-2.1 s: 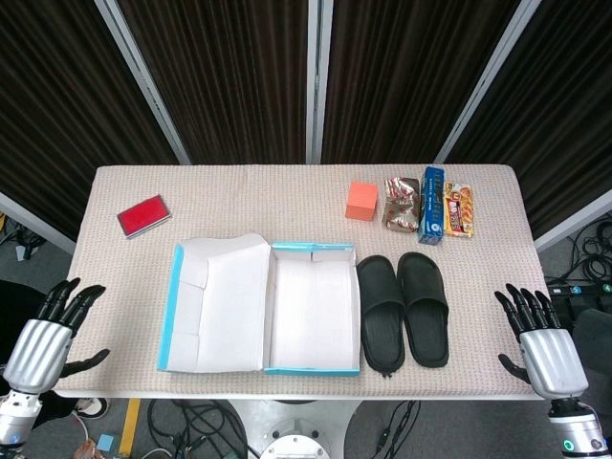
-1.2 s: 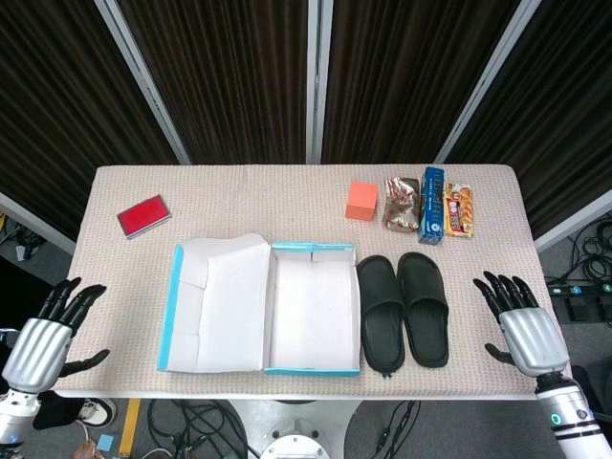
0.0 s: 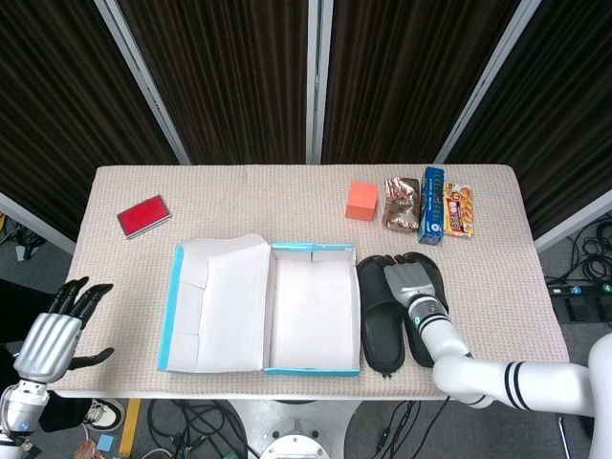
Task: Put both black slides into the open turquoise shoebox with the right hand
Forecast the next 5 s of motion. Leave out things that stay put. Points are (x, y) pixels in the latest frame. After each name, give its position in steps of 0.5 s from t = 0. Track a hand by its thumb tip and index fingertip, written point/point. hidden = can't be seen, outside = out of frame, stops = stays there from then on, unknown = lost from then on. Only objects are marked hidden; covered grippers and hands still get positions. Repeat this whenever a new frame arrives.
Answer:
black slide sandal: (382, 315) (382, 315) (382, 315) (382, 315) (381, 314) (387, 295) (382, 279) (356, 273) (301, 287) (278, 292) (278, 299)
left robot hand: (114, 349)/(113, 285) (101, 352)/(100, 287) (97, 353)/(95, 289) (94, 356)/(92, 291) (91, 358)/(89, 292) (100, 356)/(99, 290) (106, 351)/(106, 285) (106, 346)/(104, 280) (94, 343)/(90, 277) (85, 348)/(80, 282) (87, 348)/(82, 282)
right robot hand: (395, 308)/(372, 258) (392, 304)/(373, 255) (390, 302)/(374, 258) (388, 301)/(374, 261) (387, 299)/(374, 262) (398, 284)/(386, 244) (400, 276)/(387, 227) (382, 273)/(368, 218) (326, 283)/(311, 234) (302, 287)/(287, 243) (301, 293)/(286, 250)

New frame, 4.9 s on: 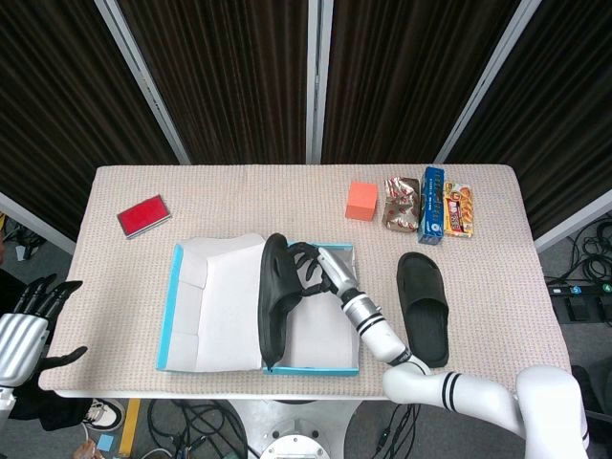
right robot hand: (301, 293)/(286, 250) (302, 297)/(286, 254) (304, 298)/(288, 257) (307, 300)/(294, 259) (307, 306)/(289, 250) (325, 303)/(310, 238) (391, 302)/(378, 237) (435, 308)/(420, 249) (437, 307)/(419, 259) (431, 304)/(413, 261) (428, 301)/(410, 262)

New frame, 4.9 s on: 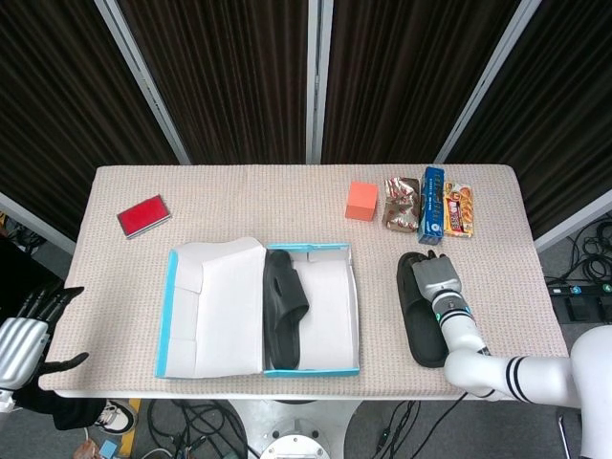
black slide sandal: (424, 309) (423, 310) (425, 309) (425, 297) (405, 273) (346, 298) (340, 299) (336, 302) (338, 307) (334, 314) (334, 314)
turquoise shoebox: (258, 310) (258, 310) (258, 310) (258, 310) (258, 310) (258, 310) (258, 310) (259, 310) (261, 311) (263, 317) (266, 321)
left robot hand: (88, 354)/(84, 288) (89, 356)/(86, 289) (91, 356)/(89, 290) (95, 356)/(94, 289) (105, 349)/(104, 283) (99, 347)/(97, 281) (93, 347)/(89, 281) (88, 347)/(83, 281) stops
right robot hand: (428, 301)/(410, 261) (428, 300)/(410, 263) (429, 298)/(413, 259) (433, 291)/(419, 246) (427, 274)/(412, 220) (372, 297)/(352, 245) (364, 296)/(345, 247) (358, 297)/(338, 251) (358, 301)/(337, 260) (352, 304)/(329, 268) (355, 307)/(330, 264)

